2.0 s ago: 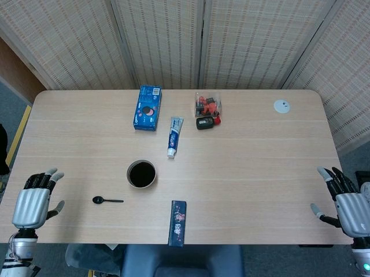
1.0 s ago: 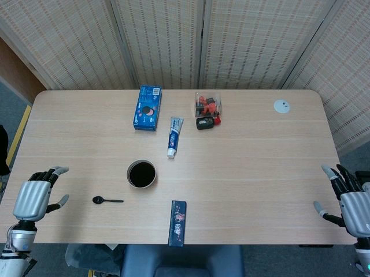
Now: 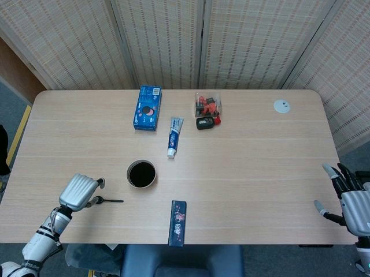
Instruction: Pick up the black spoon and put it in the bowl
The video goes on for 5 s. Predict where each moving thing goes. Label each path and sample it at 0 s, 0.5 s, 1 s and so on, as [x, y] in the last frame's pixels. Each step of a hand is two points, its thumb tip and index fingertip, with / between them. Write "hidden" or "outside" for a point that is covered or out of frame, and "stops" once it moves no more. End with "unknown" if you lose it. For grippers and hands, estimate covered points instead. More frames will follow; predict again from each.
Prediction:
black spoon: [106, 200] [106, 200] [106, 200] [106, 200] [107, 200] [108, 201] [108, 201] [108, 201] [109, 200] [108, 196] [109, 187]
left robot hand: [97, 199]/[102, 187] [105, 201]/[110, 191] [110, 203]/[115, 194] [114, 203]/[118, 198] [117, 204]/[119, 200] [117, 204]/[120, 201] [117, 204]/[119, 201] [117, 205]/[119, 201] [117, 205]/[119, 202] [116, 202]/[118, 198] [118, 190]/[118, 186]

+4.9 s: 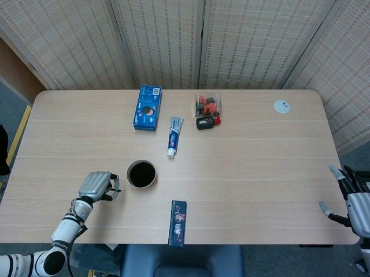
black spoon: [108, 188] [116, 182] [134, 178] [145, 175] [143, 175] [142, 176] [144, 176] [142, 176] [143, 177] [141, 175] [138, 177]
left robot hand: [117, 193]/[117, 189] [125, 181]/[125, 177] [143, 176]/[143, 172] [155, 172]/[155, 169] [153, 171]/[152, 168] [151, 173]/[150, 170] [154, 174]/[153, 171] [151, 172]/[150, 169] [152, 175]/[151, 171] [150, 172]/[148, 169] [148, 174]/[146, 172]

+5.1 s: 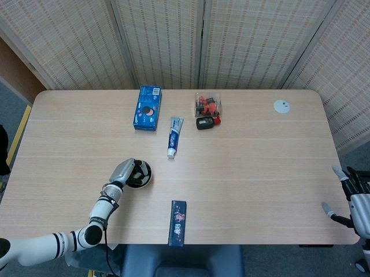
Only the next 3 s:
left robot hand: [148, 176]/[146, 174] [152, 171]/[151, 167] [149, 173]/[147, 170] [153, 173]/[152, 169] [149, 172]/[147, 170] [147, 176]/[145, 173] [141, 179]/[138, 152]

